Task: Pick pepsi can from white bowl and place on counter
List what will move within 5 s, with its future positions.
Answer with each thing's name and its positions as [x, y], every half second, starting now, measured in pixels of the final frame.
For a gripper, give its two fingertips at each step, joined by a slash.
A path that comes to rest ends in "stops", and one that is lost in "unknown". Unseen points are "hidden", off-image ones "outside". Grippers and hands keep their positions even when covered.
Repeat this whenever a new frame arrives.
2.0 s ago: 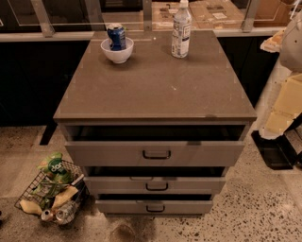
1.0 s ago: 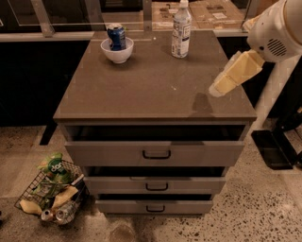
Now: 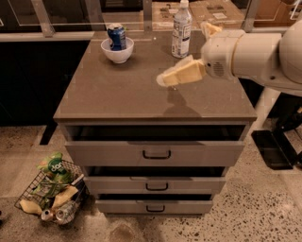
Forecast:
robot gripper: [159, 81]/[202, 26] [150, 75]/[196, 16] [140, 65]/[186, 13] [127, 52]/[173, 14] [110, 41]/[155, 10] [102, 40]/[145, 16] [100, 43]/[142, 20] [100, 45]/[143, 23] [97, 42]/[140, 23] [96, 39]/[138, 22] [98, 37]/[134, 23]

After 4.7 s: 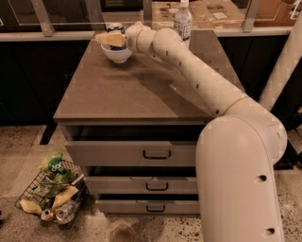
blue pepsi can: [117, 40] [117, 40] [117, 40] [117, 39] [118, 37] [119, 35] [126, 26] [137, 21] [145, 29] [154, 45] [161, 55]
robot gripper: [96, 38]/[138, 22] [99, 36]/[132, 23] [102, 34]/[126, 25] [104, 32]/[122, 25] [104, 30]/[124, 22] [105, 28]/[125, 20] [111, 18]/[133, 9] [121, 11]/[146, 2] [128, 20]/[153, 9] [138, 36]/[163, 26] [146, 47]/[171, 36]

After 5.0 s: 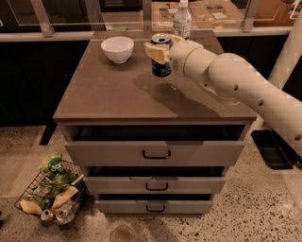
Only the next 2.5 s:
blue pepsi can: [161, 55] [164, 61] [163, 69] [162, 69] stops
robot gripper: [146, 47]/[171, 36] [149, 53]/[173, 43] [149, 62]/[171, 51] [148, 62]/[170, 51] [146, 62]/[169, 51] [144, 62]/[169, 51]

